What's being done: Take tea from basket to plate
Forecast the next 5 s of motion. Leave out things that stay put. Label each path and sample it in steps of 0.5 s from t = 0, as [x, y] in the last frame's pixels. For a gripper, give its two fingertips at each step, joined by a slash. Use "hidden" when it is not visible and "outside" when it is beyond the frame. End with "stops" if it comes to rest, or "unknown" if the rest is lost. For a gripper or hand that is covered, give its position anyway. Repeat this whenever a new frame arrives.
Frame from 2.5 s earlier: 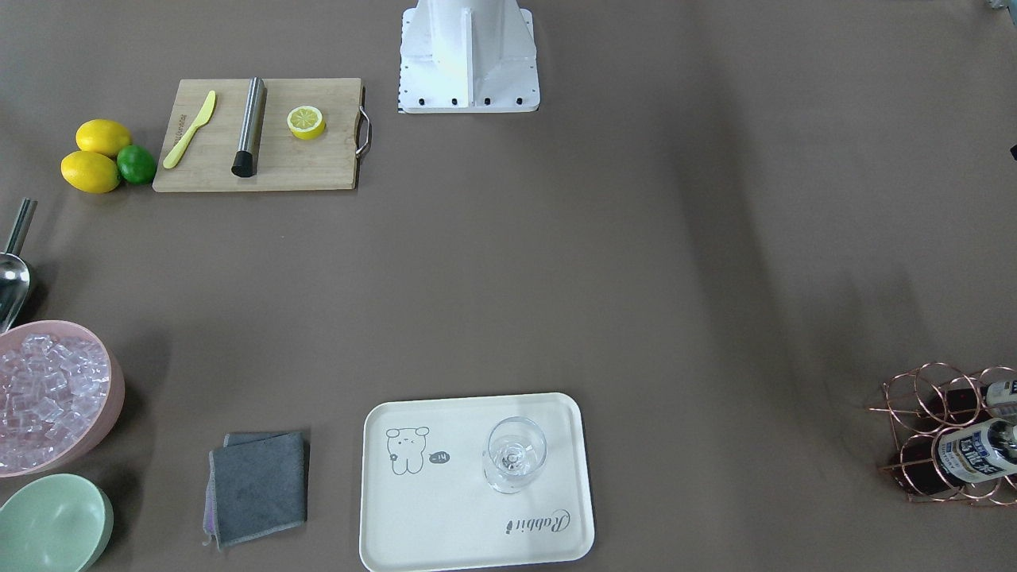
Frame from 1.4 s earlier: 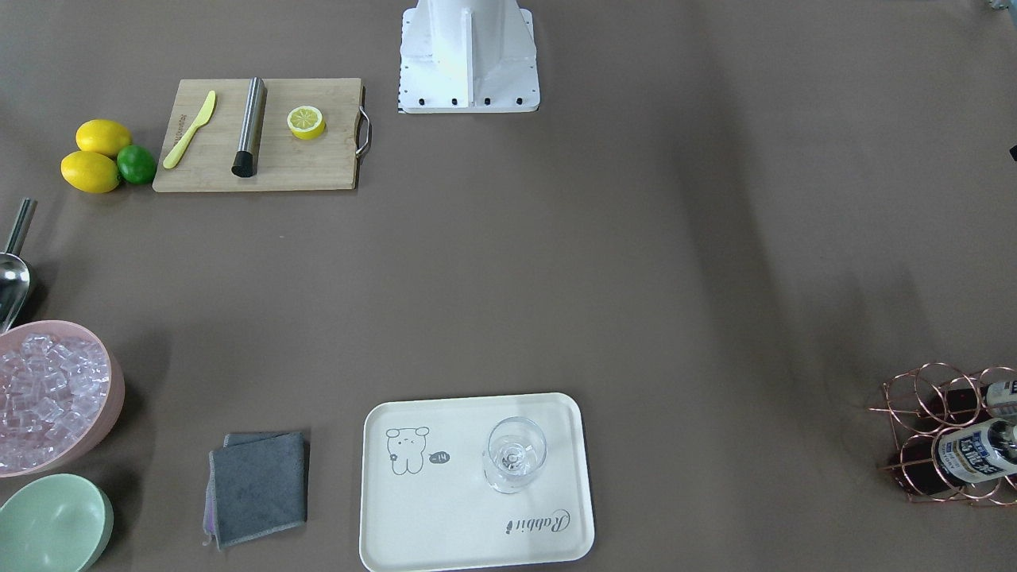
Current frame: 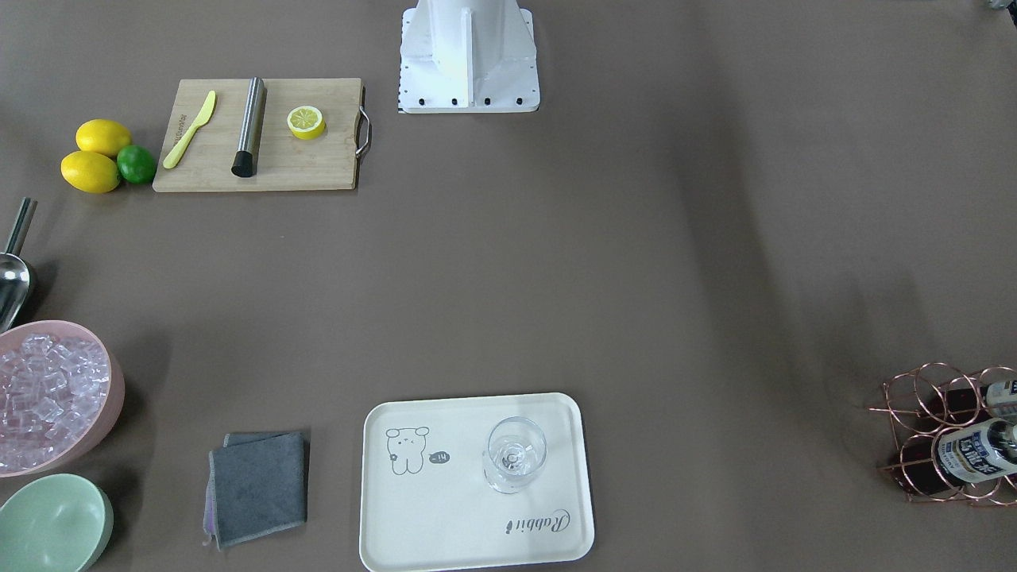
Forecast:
copper wire basket: [963, 434] [963, 434] [963, 434] [963, 434] [963, 434] [962, 433] [936, 403] [910, 374] [884, 345] [702, 292] [532, 241]
white-capped tea bottle: [963, 454] [963, 454] [963, 454] [963, 454] [963, 454] [962, 454] [920, 428] [878, 403] [836, 378] [647, 321] [470, 266]
white-capped tea bottle: [987, 402] [987, 402] [987, 402] [987, 402] [987, 402] [986, 401] [956, 371] [926, 340] [896, 310] [713, 260] [540, 213]
white-capped tea bottle: hidden hidden hidden hidden hidden hidden hidden hidden [973, 383] [782, 329] [602, 276]
robot's left gripper: outside outside outside outside outside outside outside outside outside [742, 242]/[747, 255] [571, 174]/[572, 186]
robot's right gripper: outside outside [30, 224]/outside [94, 206]/[34, 263] [102, 205]/[44, 269] [133, 230]/[81, 295] [265, 209]/[230, 274] [347, 179]/[326, 241] [343, 172]/[324, 232] [339, 153]/[323, 215] [337, 151]/[321, 213]

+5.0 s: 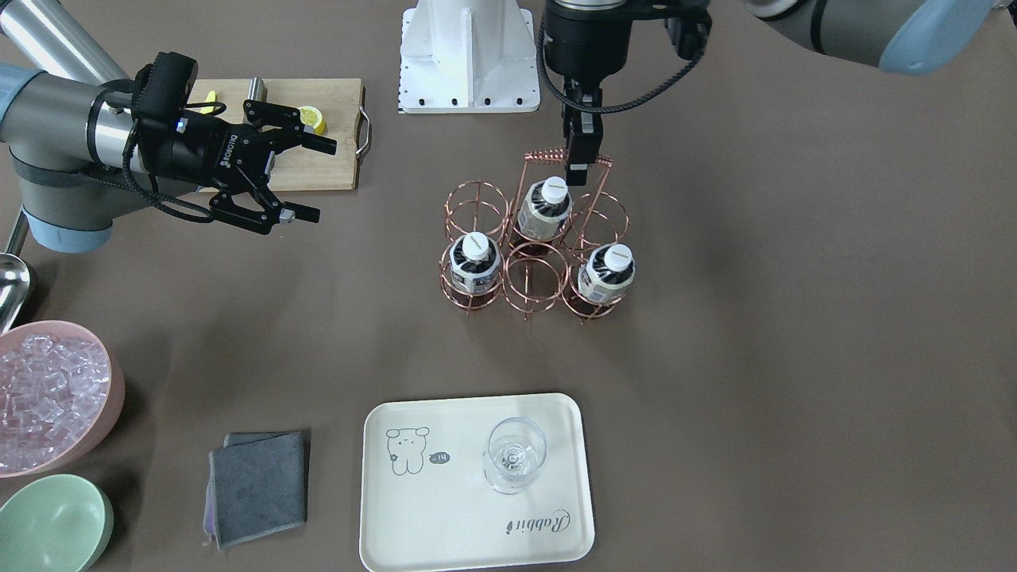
copper wire basket: [534, 243] [509, 219] stops
white-capped tea bottle: [472, 267] [447, 247] [445, 248] [445, 252] [445, 253] [447, 249] [448, 246] [448, 244] [447, 240] [447, 237] [439, 231]
white-capped tea bottle: [542, 214] [512, 191] [508, 191] stops
white-capped tea bottle: [604, 278] [575, 246] [573, 245] [573, 248] [573, 248] [573, 245] stops
robot's left gripper: [579, 177]/[580, 189] [527, 147]/[528, 158] [520, 141]/[521, 152] [520, 143]/[521, 153] [522, 146]/[524, 156] [525, 149]/[526, 160] stops
robot's right gripper: [337, 151]/[321, 213] [330, 151]/[314, 214] [345, 156]/[330, 219] [366, 163]/[350, 227] [372, 166]/[358, 229] [403, 167]/[391, 228] [433, 184]/[421, 243] [453, 193]/[441, 251] [470, 207]/[463, 240] [469, 207]/[465, 228] [466, 191]/[460, 214]

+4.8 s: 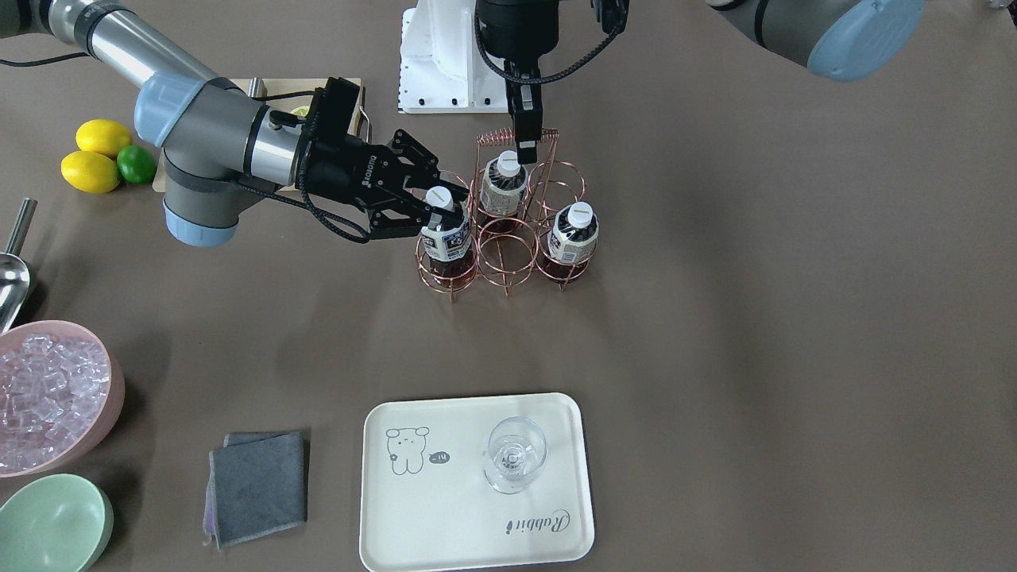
copper wire basket: [505, 221] [505, 221] [555, 240] [635, 272] [715, 304] [825, 366] [939, 432] [969, 434] stops
white-capped tea bottle: [447, 235] [425, 223] [400, 281] [374, 384] [348, 486] [373, 483] [406, 464] [412, 457] stops
white-capped tea bottle: [504, 189] [504, 189] [556, 209] [641, 240] [726, 272] [843, 333] [966, 399] [990, 394] stops
white-capped tea bottle: [570, 238] [570, 238] [623, 264] [708, 306] [792, 348] [898, 412] [1006, 478] hidden hidden hidden hidden
robot's left gripper: [527, 155]/[528, 165] [525, 154]/[526, 164] [546, 147]/[548, 157] [647, 160]/[650, 170] [805, 218]/[810, 232] outside outside outside outside outside outside
robot's right gripper: [468, 198]/[463, 220] [452, 169]/[444, 195] [399, 221]/[382, 251] [327, 397]/[296, 428] [345, 502]/[312, 528] [406, 481]/[377, 502] [422, 464]/[396, 483] [426, 454]/[401, 472] [428, 451]/[401, 471] [436, 431]/[367, 482] [374, 406]/[297, 481]

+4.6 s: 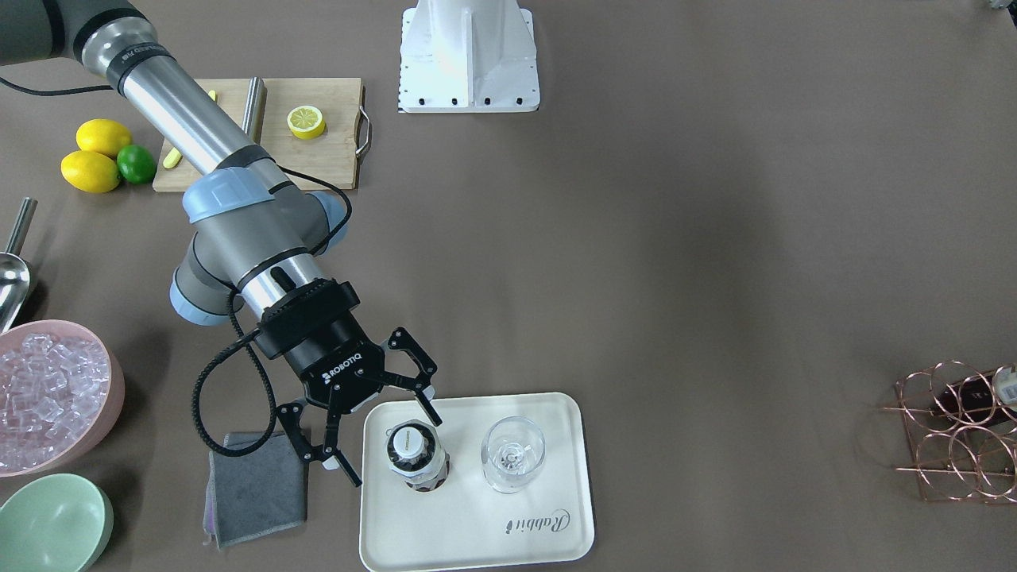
robot's left gripper: outside outside outside outside/[1014, 166] outside outside outside outside outside outside outside
robot's right gripper: [434, 431]/[362, 485] [366, 398]/[291, 473] [316, 314]/[259, 382] [261, 279]/[208, 323] [178, 263]/[130, 278] [73, 243]/[27, 243] outside outside stops

